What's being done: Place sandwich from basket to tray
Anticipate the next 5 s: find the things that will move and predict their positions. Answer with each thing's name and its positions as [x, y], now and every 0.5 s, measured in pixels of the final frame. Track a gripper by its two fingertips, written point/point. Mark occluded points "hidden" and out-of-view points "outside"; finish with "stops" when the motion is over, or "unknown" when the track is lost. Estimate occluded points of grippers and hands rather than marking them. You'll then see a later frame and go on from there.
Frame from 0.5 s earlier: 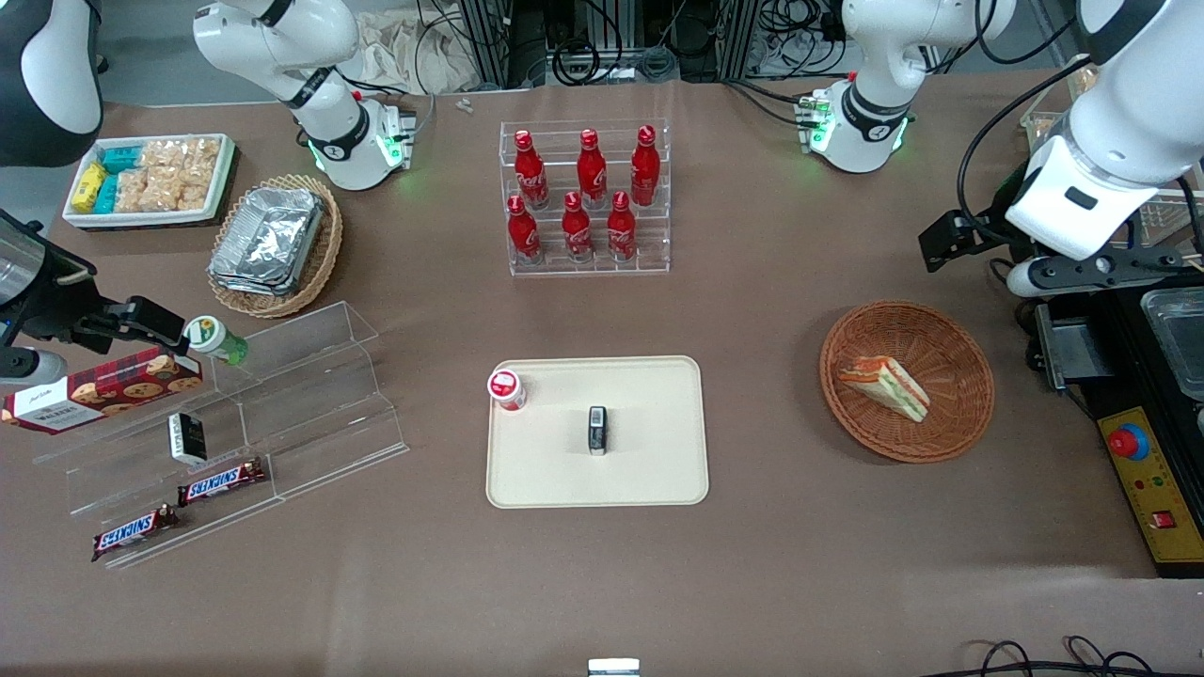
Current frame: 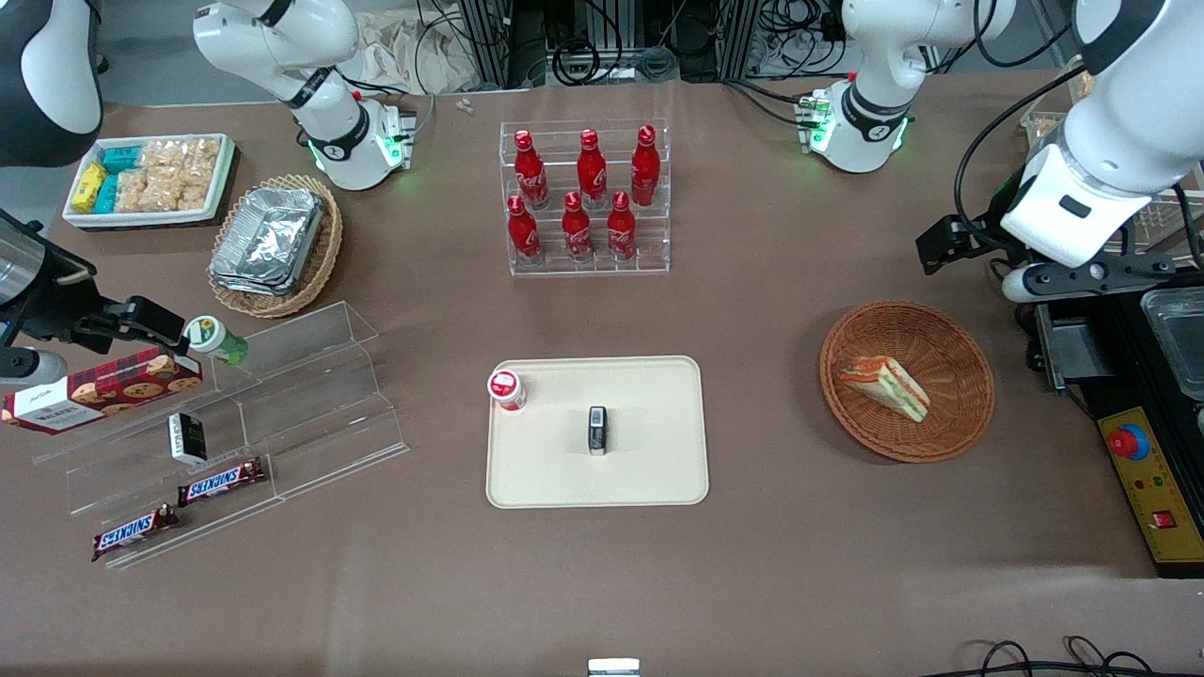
wrapped triangular sandwich: [886, 385] [886, 385] [886, 385] [886, 385] [886, 385] [886, 385] [886, 385] [886, 385] [888, 387] [878, 365] [814, 365]
gripper: [927, 271]/[1003, 262] [940, 280]/[1008, 255] [939, 337]/[978, 289] [924, 375]/[949, 325] [909, 390]/[932, 342] [904, 399]/[925, 352] [892, 405]/[912, 359] [878, 406]/[898, 362] [885, 397]/[894, 379] [904, 361]/[913, 352] [801, 349]/[814, 346]

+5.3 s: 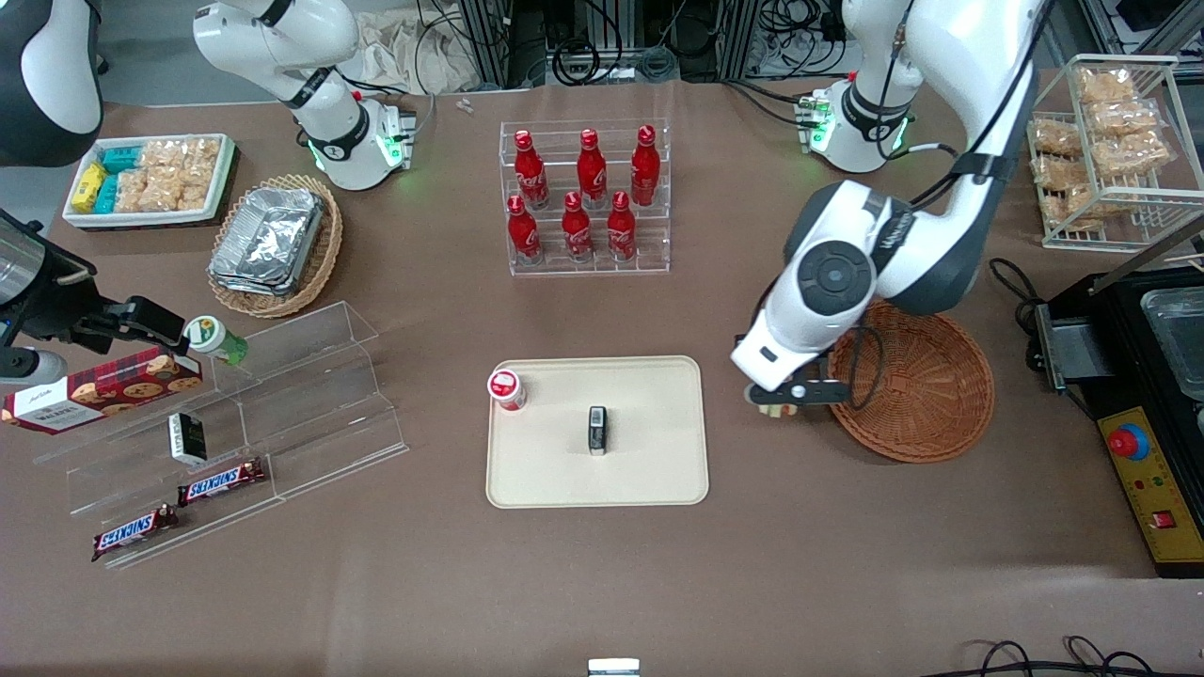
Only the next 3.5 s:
wrapped triangular sandwich: [775, 378] [723, 406] [679, 431] stops
gripper: [763, 360]/[775, 360] [706, 397]/[718, 398] [677, 420]/[689, 421] [668, 426]/[692, 427] [665, 425]/[720, 427] [759, 393]/[824, 390] [878, 351]/[952, 346] [953, 274]/[1030, 274]

